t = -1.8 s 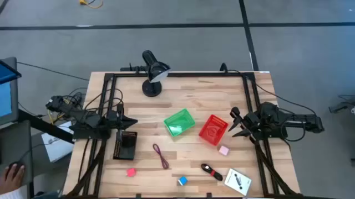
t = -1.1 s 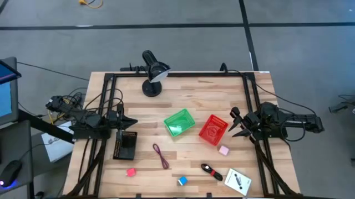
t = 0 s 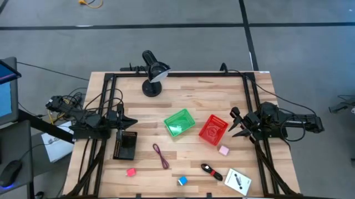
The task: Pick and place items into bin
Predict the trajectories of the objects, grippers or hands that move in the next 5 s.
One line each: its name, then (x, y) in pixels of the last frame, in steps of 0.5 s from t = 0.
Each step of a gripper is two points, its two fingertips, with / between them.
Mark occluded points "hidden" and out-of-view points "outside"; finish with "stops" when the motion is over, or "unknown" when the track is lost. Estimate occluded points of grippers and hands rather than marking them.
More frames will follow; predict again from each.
robot's left gripper: (138, 121)/(138, 121) (138, 121)/(138, 121) (138, 121)/(138, 121) (137, 125)/(137, 125) (137, 129)/(137, 129) (135, 127)/(135, 127) (134, 125)/(133, 128) (127, 113)/(126, 120) (137, 131)/(135, 137) (157, 149)/(153, 155) (167, 155)/(163, 161)

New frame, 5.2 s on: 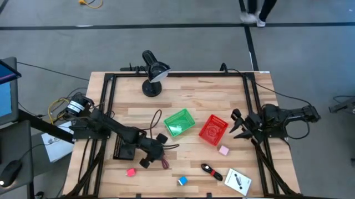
purple coiled cable: (161, 156) (160, 157) (158, 158) (158, 159) (158, 158) (157, 153) (139, 146) (130, 144) stops
robot's left gripper: (165, 154)/(162, 159) (165, 151)/(162, 156) (163, 154)/(160, 159) (159, 155)/(156, 160) (160, 156)/(158, 159) (161, 154)/(161, 154) (137, 142)/(137, 143) (128, 145)/(128, 146) (124, 145)/(125, 146) (123, 143)/(126, 145) (126, 141)/(128, 143)
robot's right gripper: (233, 137)/(230, 133) (245, 132)/(240, 127) (242, 132)/(239, 127) (237, 128)/(235, 123) (234, 127)/(232, 121) (231, 125)/(228, 120) (226, 128)/(223, 124) (225, 129)/(222, 124) (225, 129)/(222, 124) (225, 129)/(222, 124) (232, 119)/(230, 114)

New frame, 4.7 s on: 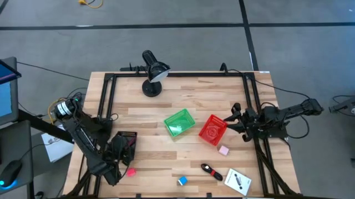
black cable with red strap: (212, 172) (212, 172) (212, 172) (212, 172) (212, 172) (212, 172) (212, 172) (211, 172) (210, 171) (203, 166) (195, 160)
robot's left gripper: (122, 142)/(124, 144) (127, 139)/(130, 141) stops
robot's right gripper: (225, 125)/(224, 120) (227, 124)/(225, 118) (224, 156)/(225, 151) (224, 171)/(225, 165) (217, 169)/(219, 163) (213, 165)/(216, 161) (213, 170)/(216, 164) (210, 175)/(212, 167) (208, 179)/(210, 171) (202, 176)/(204, 169) (198, 166)/(199, 163)

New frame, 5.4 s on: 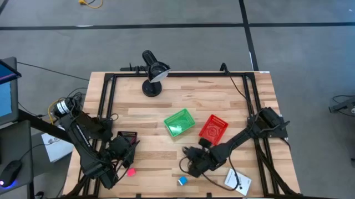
black cable with red strap: (190, 156) (160, 135) (133, 139) (124, 144) (124, 144) (125, 145) stops
robot's left gripper: (128, 139)/(131, 142) (129, 139)/(131, 142) (133, 132)/(135, 135) (130, 126)/(132, 130) (130, 126)/(132, 130) (130, 126)/(132, 130) (130, 152)/(131, 156) (130, 169)/(130, 174) stops
robot's right gripper: (190, 155)/(190, 154) (156, 137)/(156, 135) (137, 136)/(137, 135) (125, 136)/(125, 136) (126, 138)/(127, 136) (125, 140)/(128, 135) (135, 154)/(134, 151) (162, 149)/(161, 142) (186, 149)/(185, 142) (188, 152)/(188, 145) (188, 151)/(188, 143)

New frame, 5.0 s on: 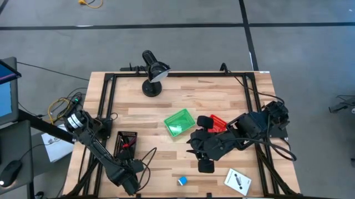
robot's left gripper: (130, 167)/(132, 175) (131, 168)/(132, 174) (151, 162)/(152, 168) (171, 128)/(171, 134) (175, 121)/(173, 126) (177, 125)/(173, 129) (176, 121)/(172, 126) (178, 119)/(174, 124) (157, 115)/(155, 121) (142, 107)/(144, 115) (134, 126)/(135, 134)
robot's right gripper: (188, 151)/(188, 143) (187, 150)/(187, 142) (190, 133)/(191, 126) (194, 120)/(196, 115) (194, 119)/(196, 114) (194, 119)/(196, 114) (194, 119)/(196, 114) (194, 122)/(196, 116) (193, 133)/(194, 128) (204, 134)/(206, 128) (226, 141)/(229, 137)

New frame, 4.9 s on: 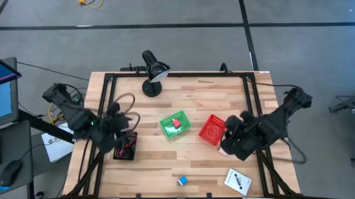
pink charger cube: (224, 150) (224, 150) (224, 150) (224, 150) (224, 150) hidden hidden hidden hidden hidden (176, 137)
robot's left gripper: (134, 121)/(135, 129) (132, 127)/(134, 134) (132, 128)/(133, 135) stops
robot's right gripper: (223, 132)/(226, 128) (236, 152)/(239, 148) (235, 139)/(237, 136) (228, 155)/(229, 151) (227, 156)/(229, 152) (223, 156)/(227, 148) (224, 156)/(228, 147) (220, 155)/(223, 147) (219, 157)/(221, 149) (212, 165)/(214, 158) (181, 150)/(181, 142)

